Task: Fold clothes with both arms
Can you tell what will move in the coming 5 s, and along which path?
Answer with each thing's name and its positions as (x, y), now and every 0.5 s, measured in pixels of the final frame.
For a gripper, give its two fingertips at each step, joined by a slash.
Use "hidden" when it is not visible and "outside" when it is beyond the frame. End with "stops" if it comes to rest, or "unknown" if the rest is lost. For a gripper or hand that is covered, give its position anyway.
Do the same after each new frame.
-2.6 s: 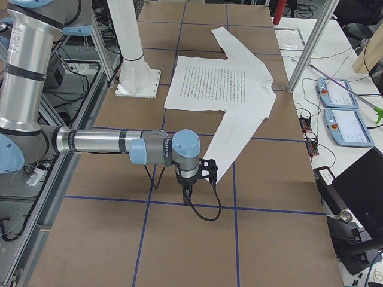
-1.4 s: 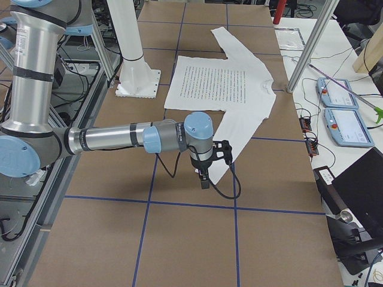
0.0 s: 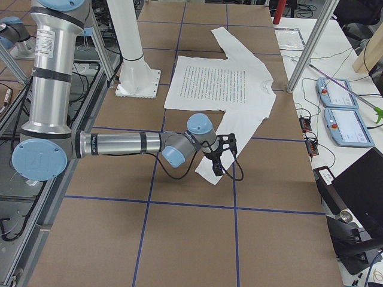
robot's right gripper: (219, 162)/(220, 179) (217, 170)/(217, 185) (215, 173)/(216, 187) (217, 174)/(218, 188) (218, 173)/(219, 185) (217, 173)/(218, 184) (217, 174)/(217, 185) (216, 175)/(217, 184) (217, 176)/(217, 177) (220, 156)/(220, 157) (231, 113)/(231, 113)

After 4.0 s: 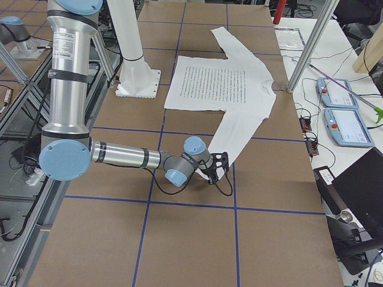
white long-sleeve printed shirt: (227, 91) (227, 90) (227, 88) (226, 86) (225, 84) (224, 82) stops
robot's left gripper: outside outside outside outside outside outside outside outside outside outside (226, 1)/(218, 6)
robot's right gripper: (217, 177)/(217, 178) (220, 158)/(220, 158) (231, 116)/(230, 116) (241, 71)/(241, 71) (246, 46)/(246, 46) (239, 39)/(239, 40) (232, 47)/(231, 47) (232, 45)/(231, 49) (234, 38)/(229, 47) (238, 45)/(233, 54) (233, 70)/(233, 81)

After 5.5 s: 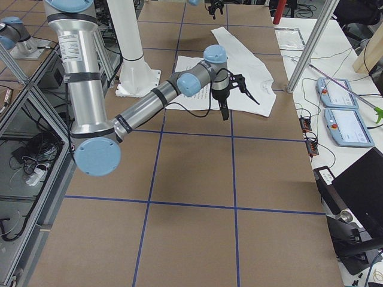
robot's left gripper: (222, 15)/(215, 19) (219, 23)/(212, 28) (217, 26)/(210, 31) (216, 29)/(210, 32) (214, 30)/(211, 33) (214, 30)/(211, 33) (214, 31)/(214, 31) (225, 26)/(225, 26) (241, 19)/(241, 19) (246, 28)/(246, 28) (234, 51)/(234, 51)
robot's right gripper: (222, 104)/(226, 117) (214, 121)/(218, 136) (214, 123)/(218, 138) stops

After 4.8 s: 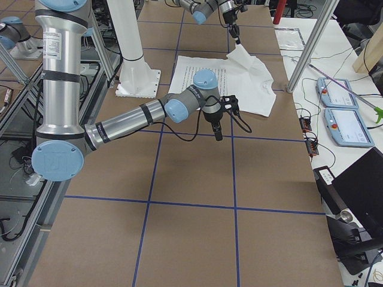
robot's left gripper: (239, 43)/(239, 43) (224, 62)/(224, 62) (212, 75)/(212, 75) (210, 69)/(204, 71) (221, 45)/(213, 49) (231, 26)/(221, 31) (231, 23)/(221, 27) stops
robot's right gripper: (216, 124)/(220, 139) (216, 124)/(220, 139) (216, 124)/(220, 140) (222, 114)/(225, 129) (224, 93)/(225, 106) (222, 82)/(220, 91) (229, 82)/(226, 89) (227, 86)/(223, 92) (226, 89)/(222, 94) (223, 93)/(219, 98) (217, 101)/(215, 104)

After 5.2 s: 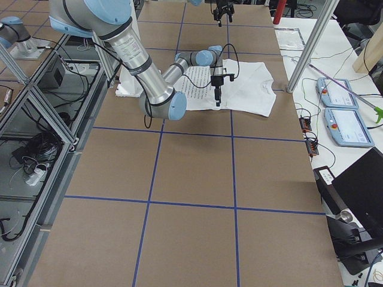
robot's left gripper: (230, 23)/(221, 27) (229, 23)/(220, 28) (219, 30)/(213, 33) (203, 42)/(200, 45) (191, 52)/(189, 55) (186, 54)/(185, 59) (182, 56)/(180, 61) (181, 57)/(179, 61) (181, 59)/(180, 61) stops
robot's right gripper: (219, 103)/(217, 106) (220, 94)/(220, 100) (203, 73)/(200, 83) (186, 70)/(181, 81) (178, 81)/(173, 93) (176, 86)/(171, 98) (175, 87)/(171, 99) (175, 88)/(171, 100) (175, 89)/(171, 100) (176, 90)/(171, 102) (174, 95)/(169, 105)

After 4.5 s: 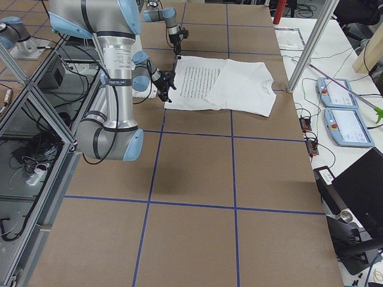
white long-sleeve printed shirt: (222, 85) (222, 85) (222, 85) (221, 84) (221, 84) (221, 84) (221, 84) (221, 84) (220, 83) (217, 81) (216, 80)
robot's left gripper: (180, 59)/(180, 60) (180, 58)/(180, 58) (180, 57)/(179, 57) (180, 57)/(180, 57) (180, 57)/(179, 57) (179, 57)/(179, 57) (179, 56)/(179, 56) (179, 56)/(179, 56) (179, 56)/(179, 56) (178, 53)/(177, 53) (172, 34)/(172, 34)
robot's right gripper: (176, 91)/(171, 102) (173, 95)/(169, 106) (170, 99)/(166, 108) (168, 101)/(166, 109) (168, 102)/(166, 110) (168, 104)/(166, 111) (168, 104)/(166, 110) (169, 103)/(167, 109) (169, 106)/(168, 106) (169, 98)/(168, 99) (163, 82)/(163, 83)

